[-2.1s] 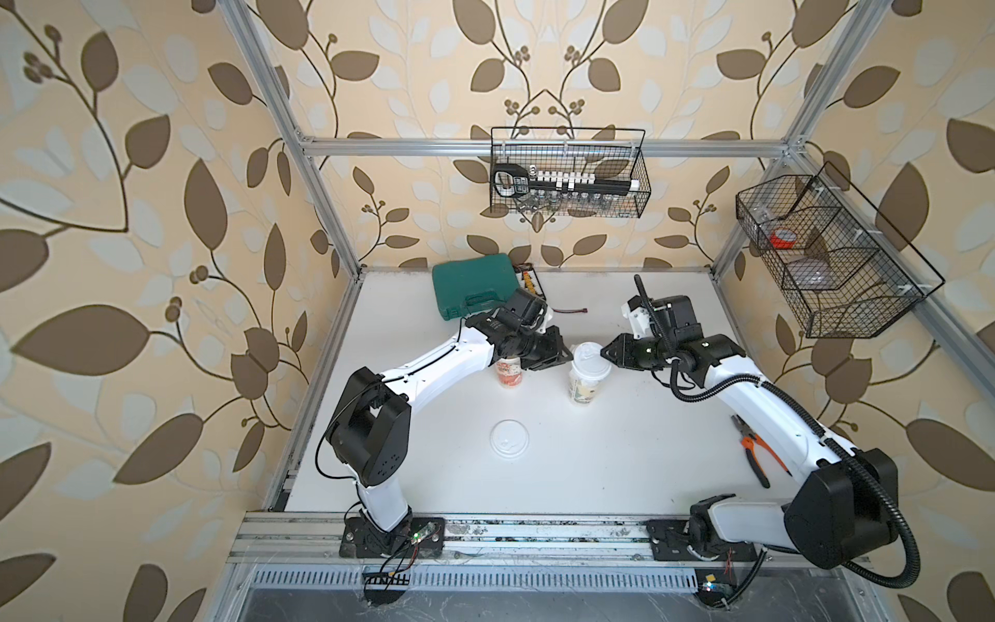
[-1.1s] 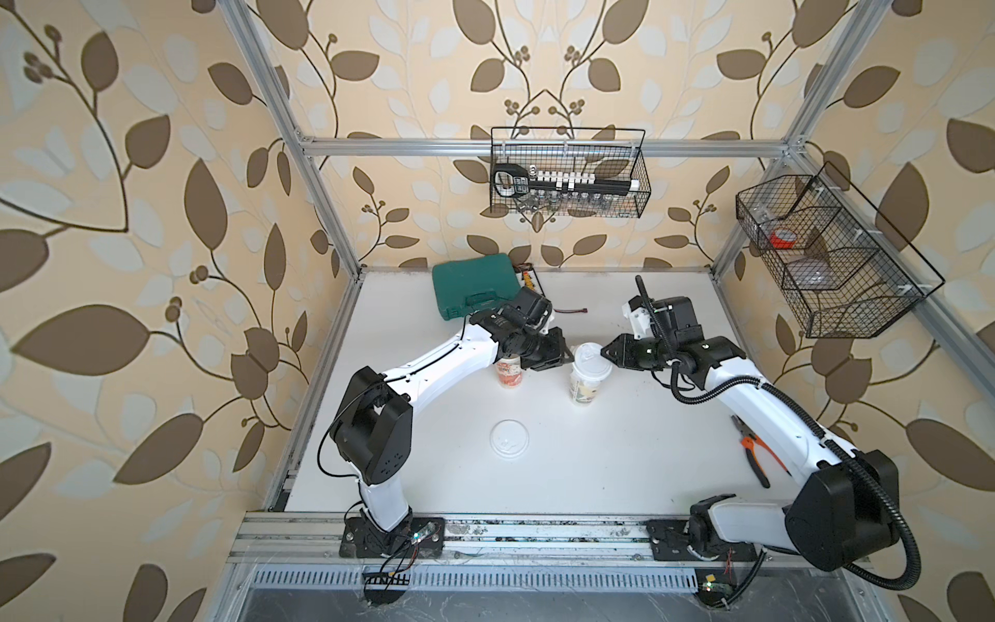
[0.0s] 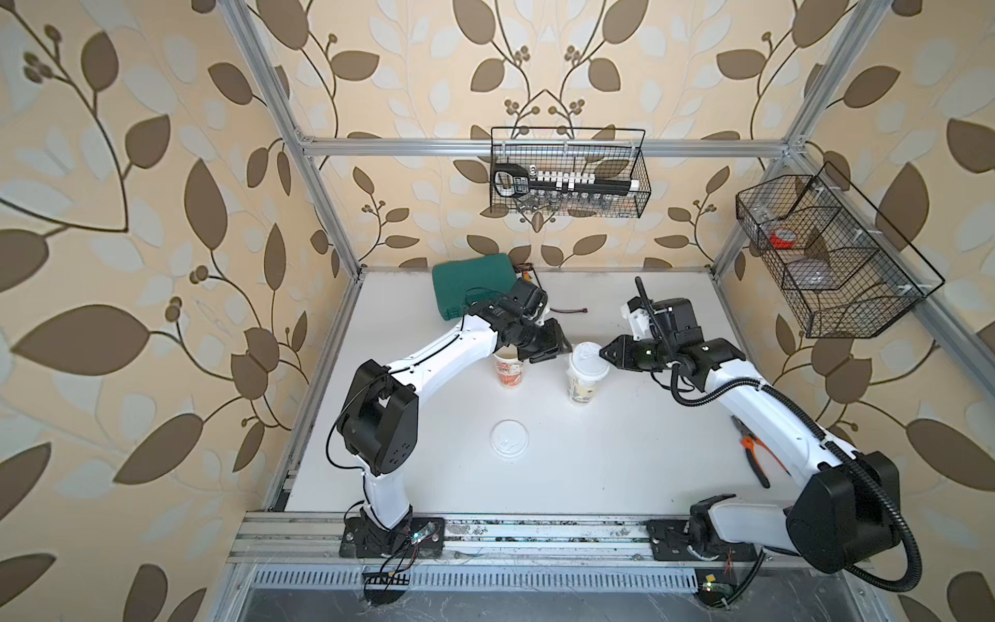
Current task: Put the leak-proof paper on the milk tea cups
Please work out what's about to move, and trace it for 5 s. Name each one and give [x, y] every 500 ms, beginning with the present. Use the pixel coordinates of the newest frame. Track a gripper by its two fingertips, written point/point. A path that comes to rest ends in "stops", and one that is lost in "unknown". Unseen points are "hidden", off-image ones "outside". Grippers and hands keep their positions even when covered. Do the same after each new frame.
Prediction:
robot's left gripper: [557, 355]/[571, 349] [560, 352]/[573, 346] [556, 353]/[572, 347] [550, 349]/[570, 342] [560, 350]/[581, 346] [562, 358]/[581, 355] [566, 360]/[580, 359] [569, 361]/[582, 360] [569, 371]/[590, 368] [560, 362]/[588, 359] [563, 353]/[589, 351]

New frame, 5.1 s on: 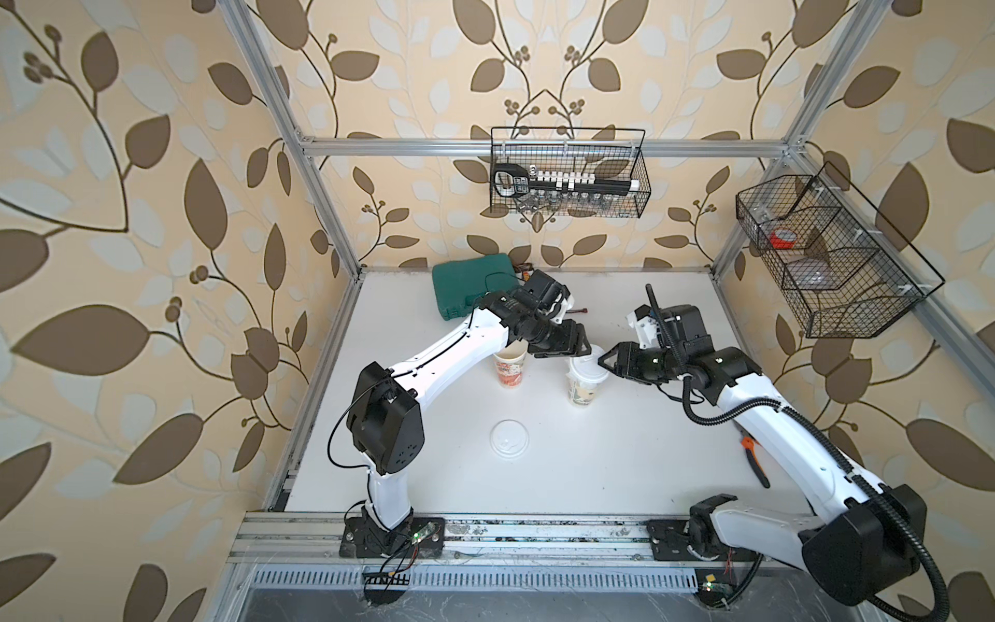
robot's left gripper: [565, 352]/[590, 351] [568, 352]/[589, 355] [570, 354]/[583, 355] [566, 360]/[580, 357] [563, 363]/[581, 359] [560, 363]/[580, 358] [559, 363]/[580, 358] [548, 340]/[559, 334] [553, 351]/[562, 346] [558, 357]/[566, 353] [560, 357]/[567, 354]

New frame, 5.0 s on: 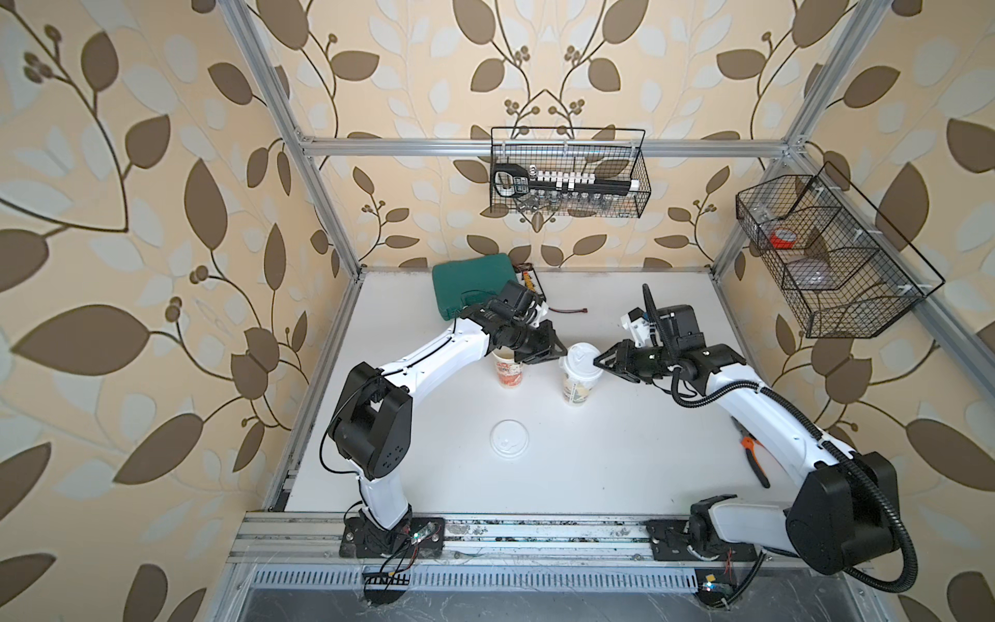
robot's left gripper: [560, 357]/[567, 354] [561, 358]/[567, 355] [560, 358]/[567, 356] [557, 357]/[566, 355] [548, 352]/[569, 346] [527, 339]/[561, 329] [470, 377]/[510, 369] [414, 415]/[446, 395] [378, 420]/[392, 393] [346, 441]/[358, 408] [376, 409]/[387, 378]
robot's right gripper: [595, 362]/[602, 366] [595, 362]/[602, 366] [595, 362]/[602, 366] [595, 362]/[602, 366] [594, 361]/[604, 366] [595, 343]/[616, 351] [584, 357]/[612, 357] [564, 389]/[592, 383] [565, 380]/[591, 372] stops

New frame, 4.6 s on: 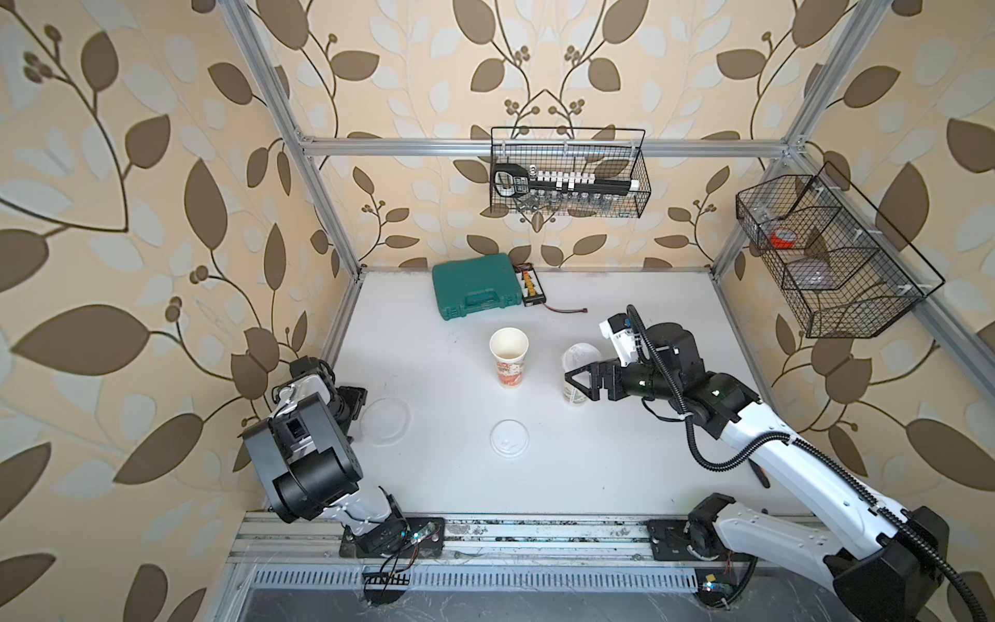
round translucent leak-proof paper: [384, 421] [394, 425] [405, 429] [412, 427] [415, 423] [416, 409] [434, 362] [474, 323] [515, 309] [516, 334] [511, 344]
robot's left gripper: [351, 439]/[362, 406] [382, 406]/[394, 376] [376, 431]/[391, 401] [394, 456]/[401, 435] [400, 442]/[400, 441] [398, 417]/[398, 416] [413, 357]/[413, 357] [457, 306]/[458, 306] [501, 298]/[501, 298] [497, 337]/[497, 336] [487, 344]/[487, 343]

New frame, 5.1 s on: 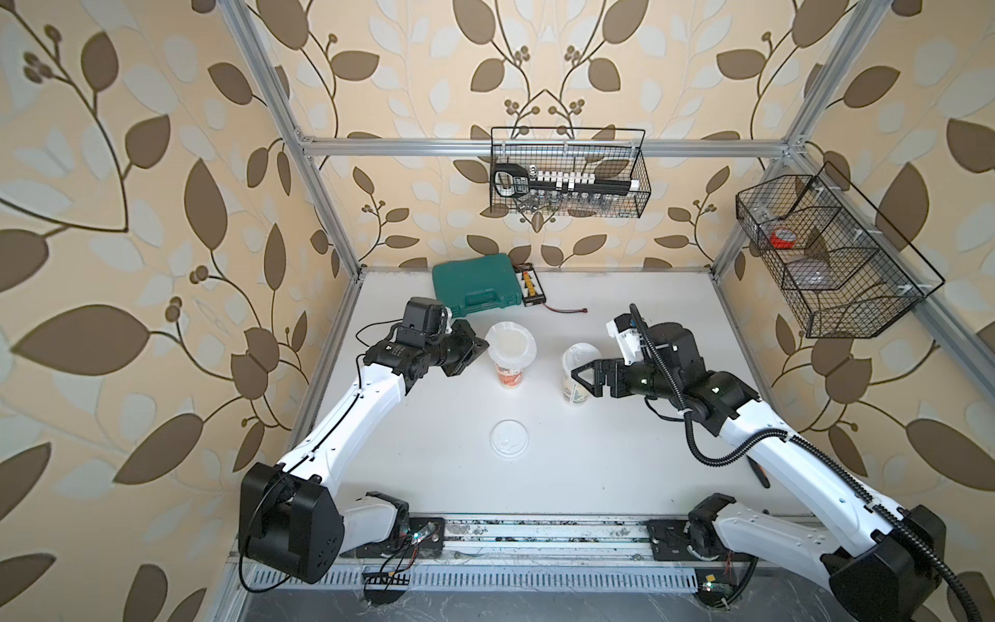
robot's left gripper: [486, 344]/[486, 344] [482, 344]/[482, 344] [482, 345]/[483, 344] [468, 358]/[490, 333] [453, 395]/[488, 378] [475, 441]/[515, 443] [492, 443]/[526, 448] [492, 441]/[526, 448] [492, 436]/[525, 442] stops
robot's right gripper: [573, 373]/[602, 370] [573, 373]/[602, 370] [573, 373]/[602, 370] [574, 373]/[603, 370] [584, 375]/[614, 371] [593, 394]/[624, 390] stops

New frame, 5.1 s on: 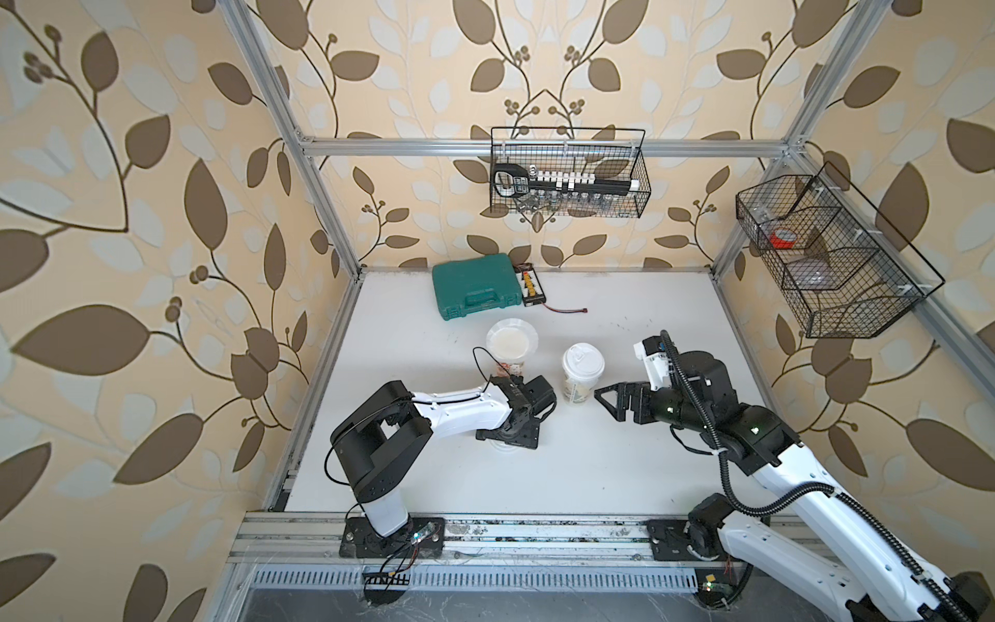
white plastic lid: [507, 439] [506, 439] [502, 445] [499, 449] [499, 449] [496, 449] [491, 440] [494, 391] [504, 349] stops
robot's left gripper: [489, 431]/[525, 437] [492, 429]/[524, 435] [485, 440]/[521, 447] [482, 443]/[520, 451] [483, 441]/[519, 447] [483, 443]/[514, 449] [477, 439]/[509, 444] [473, 382]/[508, 383] [488, 340]/[522, 344] stops
robot's right gripper: [596, 394]/[627, 391] [596, 394]/[627, 391] [596, 394]/[627, 391] [596, 395]/[627, 393] [596, 395]/[627, 393] [596, 395]/[627, 393] [596, 395]/[627, 393] [589, 382]/[620, 379] [579, 369]/[610, 365] stops

